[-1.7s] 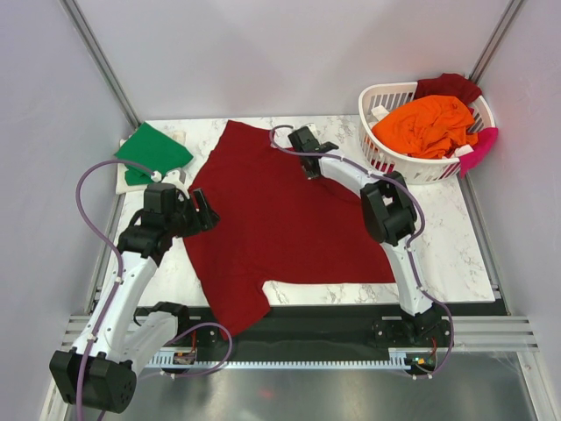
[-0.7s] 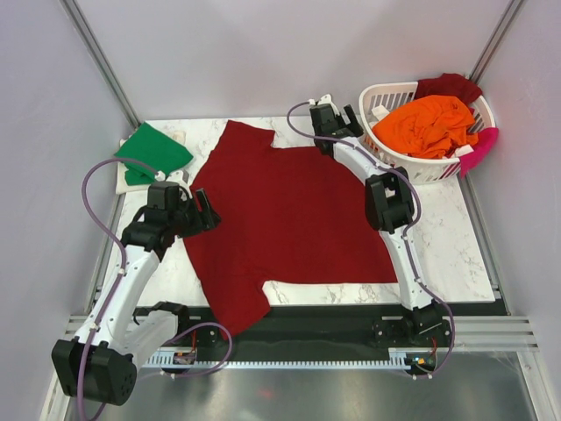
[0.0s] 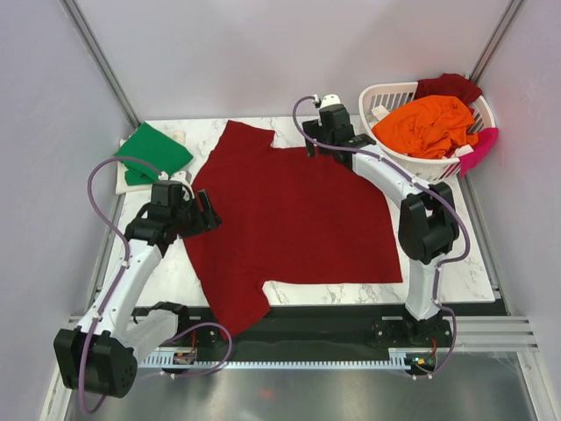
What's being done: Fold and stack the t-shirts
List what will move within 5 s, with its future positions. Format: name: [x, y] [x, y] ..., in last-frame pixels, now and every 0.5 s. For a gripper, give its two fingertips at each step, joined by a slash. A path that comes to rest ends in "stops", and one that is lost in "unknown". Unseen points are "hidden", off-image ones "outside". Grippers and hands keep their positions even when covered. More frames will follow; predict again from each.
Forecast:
dark red t-shirt: [276, 221] [276, 221] [271, 218] [264, 214] [262, 212] [262, 212] [264, 211] [267, 212] [272, 213] [276, 213] [277, 214]
robot's left gripper: [201, 226]/[220, 220] [226, 178]/[240, 171] [225, 163]/[239, 156] [188, 167]/[201, 159] [192, 166]/[206, 159] [193, 165]/[206, 159] [194, 165]/[209, 158] [205, 148]/[226, 141] [194, 183]/[216, 177] [207, 156]/[228, 150] [218, 164]/[238, 159]
robot's right gripper: [313, 146]/[338, 140] [304, 174]/[321, 172] [310, 180]/[327, 177] [303, 165]/[322, 162] [288, 150]/[306, 147] [311, 137]/[331, 138] [320, 127]/[344, 128] [287, 127]/[309, 127] [292, 156]/[311, 158] [319, 164]/[339, 168] [294, 177]/[315, 175]

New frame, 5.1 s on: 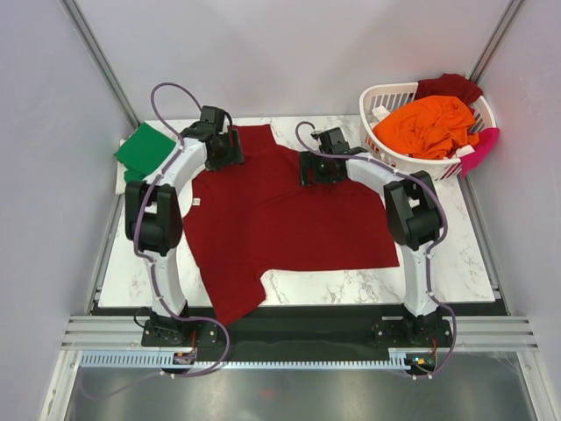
dark red t-shirt: [277, 214] [277, 214] [275, 213] [272, 212] [271, 211] [271, 211] [269, 208] stops
robot's left gripper: [223, 169]/[242, 164] [230, 175]/[248, 169] [219, 180]/[236, 174] [208, 181]/[225, 173] [213, 116]/[233, 108] [214, 139]/[228, 127] [216, 132]/[226, 118] [210, 117]/[218, 99] [189, 155]/[207, 136] [204, 293]/[224, 276] [211, 310]/[235, 297]
robot's right gripper: [302, 184]/[325, 181] [314, 164]/[338, 163] [320, 146]/[342, 149] [322, 140]/[345, 144] [313, 139]/[336, 142] [316, 155]/[340, 158] [316, 166]/[339, 170] [319, 156]/[343, 158] [332, 176]/[359, 178] [330, 216]/[356, 218] [335, 220]/[363, 222]

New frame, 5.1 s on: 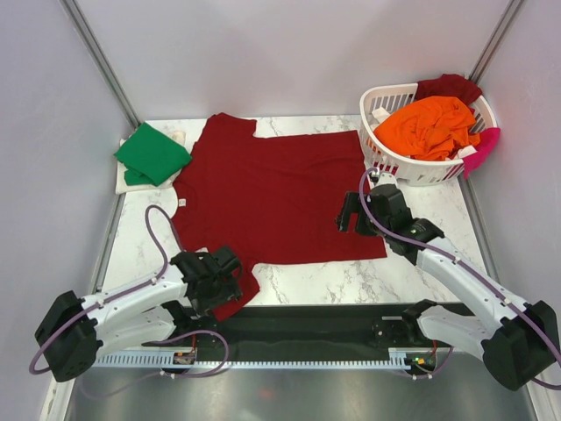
dark red t-shirt: [267, 205] [268, 204] [268, 203] [269, 202] [271, 200] [275, 207] [275, 198] [273, 192] [273, 188] stops
robot's left gripper: [212, 313]/[236, 299] [228, 302]/[230, 300] [227, 296]/[227, 296] [227, 294]/[227, 294] [228, 283]/[228, 283] [212, 282]/[212, 282] [213, 239]/[213, 239] [217, 201]/[217, 201] [216, 181]/[216, 181] [215, 173]/[215, 173] [189, 168]/[215, 163]
robot's right gripper: [336, 220]/[364, 223] [339, 222]/[367, 224] [372, 231]/[398, 243] [369, 245]/[382, 253] [377, 248]/[377, 248] [379, 255]/[379, 255] [375, 222]/[375, 222] [370, 202]/[370, 202] [372, 197]/[372, 197] [364, 184]/[381, 194] [366, 196]/[387, 208]

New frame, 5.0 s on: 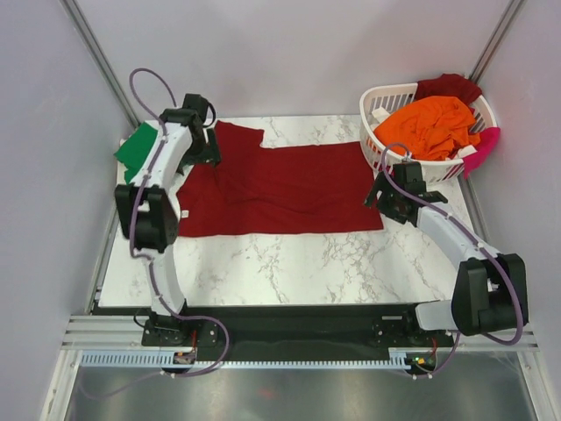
dark red t-shirt: [273, 186] [273, 186] [273, 186] [273, 189] [275, 196] [277, 206] [279, 215] stops
robot's left gripper: [185, 174]/[212, 168] [177, 241]/[201, 226] [176, 241]/[197, 224] [185, 230]/[185, 230] [192, 236]/[192, 236] [179, 247]/[195, 229] [217, 249]/[230, 242] [224, 236]/[236, 230] [226, 229]/[235, 225] [226, 227]/[236, 222] [234, 224]/[234, 224]
robot's right gripper: [364, 203]/[386, 214] [362, 226]/[382, 236] [369, 222]/[377, 227] [369, 227]/[369, 227] [377, 238]/[377, 238] [372, 244]/[395, 261] [370, 227]/[393, 242] [371, 227]/[394, 241] stops

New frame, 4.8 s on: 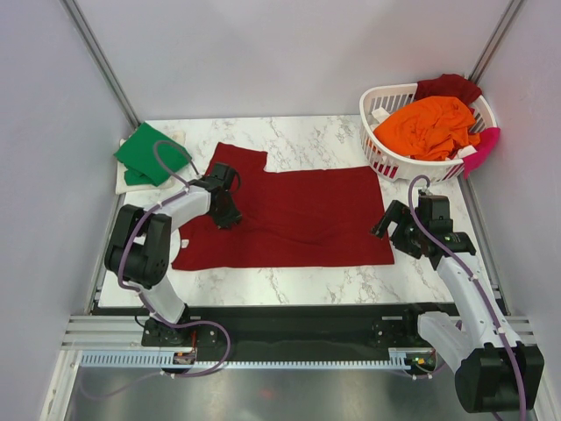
robot's left gripper: [231, 226]/[237, 223] [236, 214]/[236, 214] [243, 190]/[261, 184] [221, 148]/[240, 141] [215, 152]/[233, 144] [217, 153]/[234, 144] [233, 152]/[233, 152] [214, 158]/[214, 158] [183, 168]/[183, 168] [186, 172]/[186, 172] [187, 172]/[187, 172]
robot's right gripper: [370, 231]/[394, 245] [370, 232]/[394, 245] [369, 232]/[393, 245] [363, 232]/[386, 243] [355, 236]/[377, 246] [354, 239]/[375, 249] [354, 238]/[375, 249] [357, 206]/[381, 215] [336, 167]/[361, 174] [327, 156]/[349, 159] [341, 161]/[347, 162]

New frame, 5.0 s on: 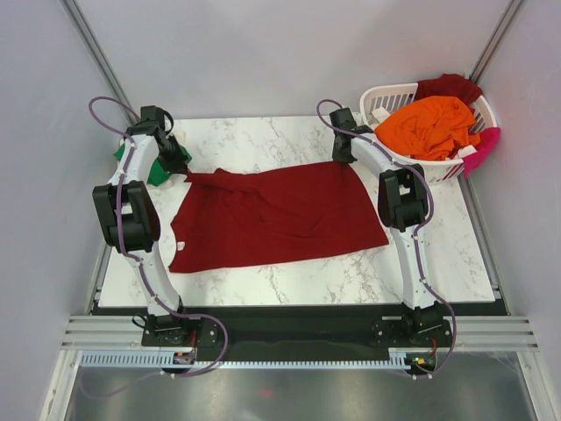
dark red t-shirt: [280, 218] [276, 215] [277, 212] [276, 217] [277, 228] [278, 233] [279, 233] [278, 228] stops
robot's left gripper: [187, 172]/[187, 172] [201, 145]/[201, 145] [209, 148]/[209, 148] [196, 165]/[196, 165] [191, 198]/[191, 198] [180, 233]/[202, 225] [186, 237]/[207, 230] [197, 237]/[217, 230] [232, 170]/[248, 165] [277, 135]/[297, 130] [218, 126]/[247, 124]
robot's right gripper: [342, 161]/[346, 162] [347, 161]/[347, 161] [353, 148]/[353, 148] [359, 170]/[359, 170] [369, 183]/[369, 183] [363, 211]/[391, 216] [347, 199]/[375, 202] [336, 212]/[361, 215] [282, 275]/[305, 272] [267, 277]/[293, 266] [275, 167]/[300, 164]

